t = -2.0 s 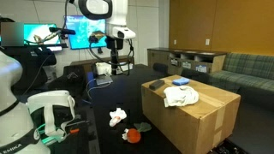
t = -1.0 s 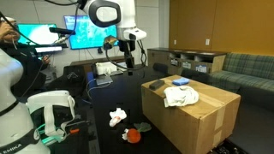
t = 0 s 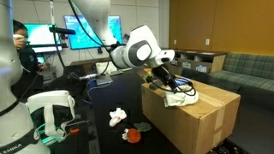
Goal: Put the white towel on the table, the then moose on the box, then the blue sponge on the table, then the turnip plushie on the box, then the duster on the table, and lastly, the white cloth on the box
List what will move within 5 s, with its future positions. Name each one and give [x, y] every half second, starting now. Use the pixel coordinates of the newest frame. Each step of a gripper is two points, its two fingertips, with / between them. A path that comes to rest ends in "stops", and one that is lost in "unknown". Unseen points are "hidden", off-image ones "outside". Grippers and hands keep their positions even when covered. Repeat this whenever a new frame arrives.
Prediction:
white towel: [181, 96] [181, 96] [182, 96] [182, 95] [178, 95] [174, 119] hidden hidden hidden hidden hidden
gripper: [176, 93]/[167, 86] [187, 97]/[177, 91] [188, 100]/[181, 96] [185, 97]/[182, 95] [181, 97]/[179, 95] [178, 120]/[177, 117] outside/[165, 152] outside outside outside outside/[148, 149]

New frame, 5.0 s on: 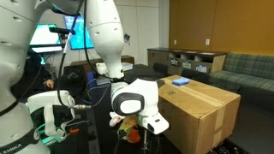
brown moose plushie: hidden hidden hidden hidden hidden hidden hidden [144, 124] [150, 115] [163, 98] [175, 81]
gripper: outside/[148, 149] outside/[137, 150] outside outside outside outside outside [130, 136]/[130, 136] [142, 116]/[142, 116] [157, 94]/[157, 94] [170, 84]/[170, 84]

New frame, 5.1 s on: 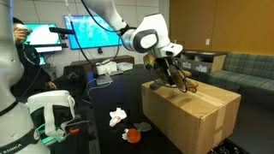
brown moose plushie: [177, 79] [186, 87] [186, 91] stops
gripper: [171, 84]/[171, 84] [179, 91]/[179, 91] [178, 96]/[178, 95] [179, 94]/[178, 89] [175, 80]/[171, 75] [166, 75]/[161, 71] [167, 76]/[161, 73] [177, 76]/[170, 73] [187, 83]/[180, 80] [189, 87]/[183, 83] [188, 85]/[184, 83]

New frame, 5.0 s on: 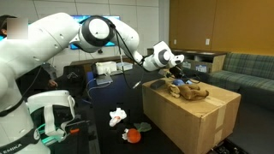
blue sponge: [182, 82] [176, 80] [168, 79] [163, 74] [156, 74] [143, 85] [133, 102] [135, 116] [137, 129] [139, 135] [140, 141]
gripper: [188, 85]/[184, 83] [180, 81]/[178, 81] [172, 80]/[172, 80] [169, 73]/[169, 73] [162, 73]/[162, 73] [147, 85]/[147, 85] [135, 106]/[135, 106] [134, 123]/[134, 123] [142, 132]/[142, 132] [146, 138]/[146, 135] [139, 137]/[139, 128]

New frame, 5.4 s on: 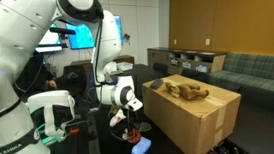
red turnip plushie: [136, 133] [136, 133] [136, 134] [135, 128] [133, 113] [135, 89] [147, 71] [158, 66] [166, 70] [174, 73] [178, 75]
gripper: [132, 135]/[132, 125] [132, 137]/[133, 127] [133, 141]/[133, 132] [134, 135]/[134, 133] [130, 117]/[129, 115] [134, 92]/[133, 91] [146, 72]/[146, 72] [158, 68]/[157, 68] [167, 72]/[166, 71] [175, 76]/[174, 75] [178, 78]/[177, 77]

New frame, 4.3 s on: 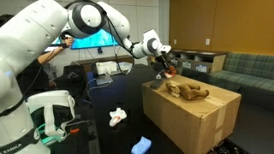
red turnip plushie: [170, 71] [178, 75] [178, 76] [179, 76] [179, 76] [179, 76] [179, 76] [179, 76] [179, 76] stops
gripper: [171, 74]/[170, 73] [178, 78]/[177, 77] [179, 78]/[176, 75] [182, 72]/[178, 69] [176, 75]/[169, 71] [161, 86]/[153, 80] [151, 91]/[142, 85] [153, 89]/[144, 85] [160, 89]/[150, 86] [165, 90]/[154, 87] [164, 87]/[154, 85]

